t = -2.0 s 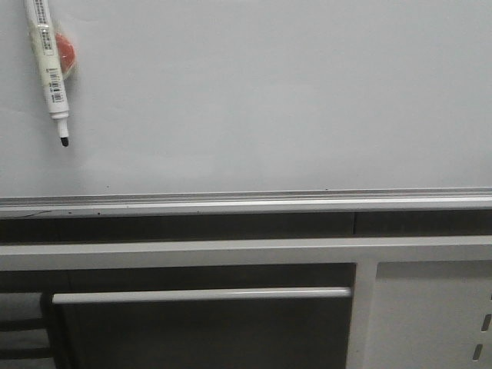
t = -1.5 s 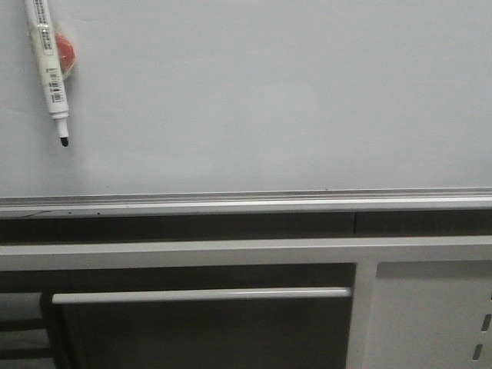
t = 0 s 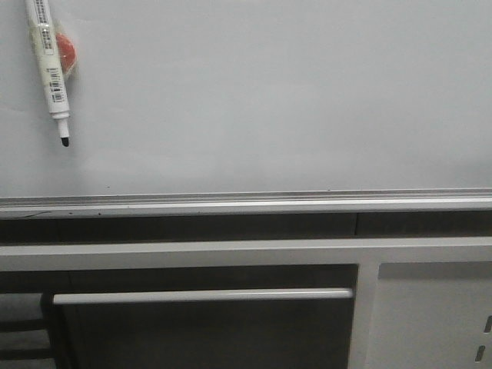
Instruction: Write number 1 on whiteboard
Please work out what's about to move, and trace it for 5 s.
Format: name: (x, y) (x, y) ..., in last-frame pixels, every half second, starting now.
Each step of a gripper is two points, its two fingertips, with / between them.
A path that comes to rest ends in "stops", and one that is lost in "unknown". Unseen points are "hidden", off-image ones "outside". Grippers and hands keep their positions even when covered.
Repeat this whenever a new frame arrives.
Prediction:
left black gripper: outside outside outside outside outside outside (18, 22)/(0, 27) (39, 23)/(0, 28) (63, 34)/(16, 39) (74, 47)/(25, 51) (67, 53)/(35, 55)

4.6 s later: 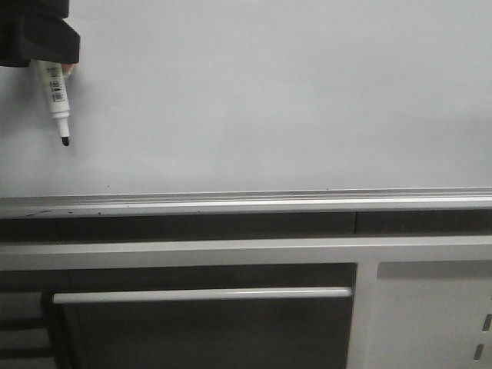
white marker with red magnet: (50, 58) (50, 62) (119, 86) (187, 83) (257, 89) (304, 74) (316, 59) (327, 50) (333, 46) (330, 47) (326, 51)
left black gripper: (76, 49)/(27, 53) (65, 55)/(38, 56) (136, 89)/(110, 86) (208, 87)/(179, 82) (275, 104)/(244, 92) (322, 92)/(291, 78) (336, 78)/(305, 64) (346, 67)/(315, 54) (351, 63)/(320, 49) (350, 64)/(318, 50) (348, 66)/(314, 52)

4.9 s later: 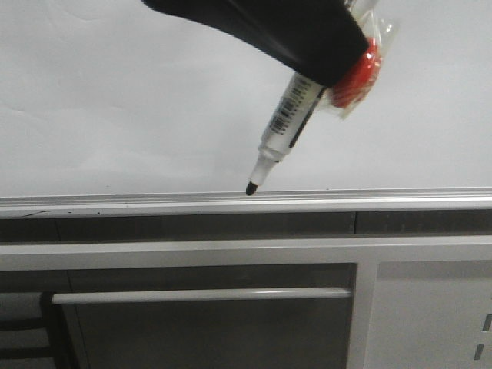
white marker with red magnet: (326, 51) (348, 38) (403, 7) (415, 0) (412, 0) (414, 0) (409, 0) (394, 0) (380, 7) (379, 42) (377, 76)

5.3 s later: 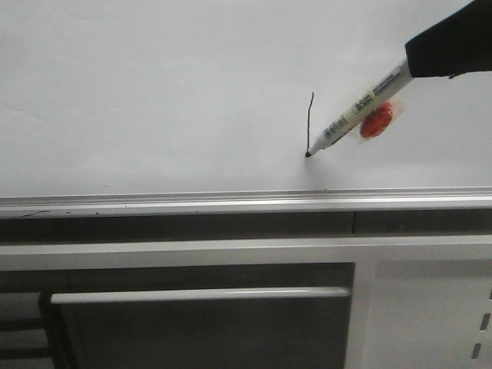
white marker with red magnet: (376, 97) (330, 57) (284, 16) (247, 0) (211, 0) (200, 0) (210, 0) (219, 0) (218, 0) (170, 0) (39, 3)

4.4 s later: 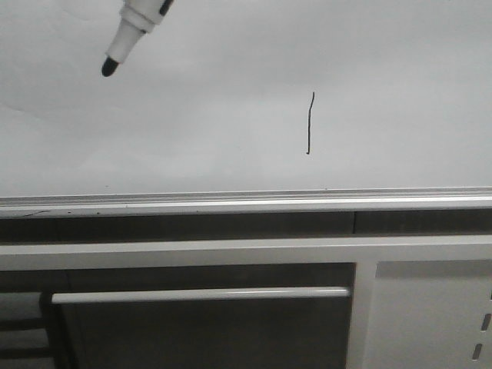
white marker with red magnet: (204, 0) (35, 0) (56, 13) (78, 27) (92, 37) (104, 40) (115, 45) (124, 54) (125, 56) stops
left black gripper: outside outside outside (96, 32)/(70, 29) (105, 44)/(80, 41) (117, 50)/(91, 47) (127, 53)/(102, 50) (135, 61)/(111, 57) (137, 62)/(113, 58) (138, 65)/(112, 61) (139, 65)/(110, 62)

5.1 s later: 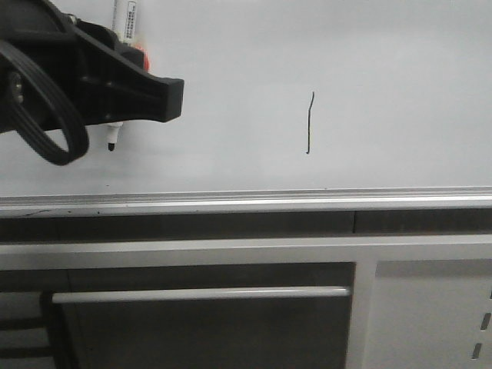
left black gripper: (139, 65)/(110, 62) (150, 70)/(100, 66) (161, 75)/(91, 69) outside outside outside outside outside outside outside outside

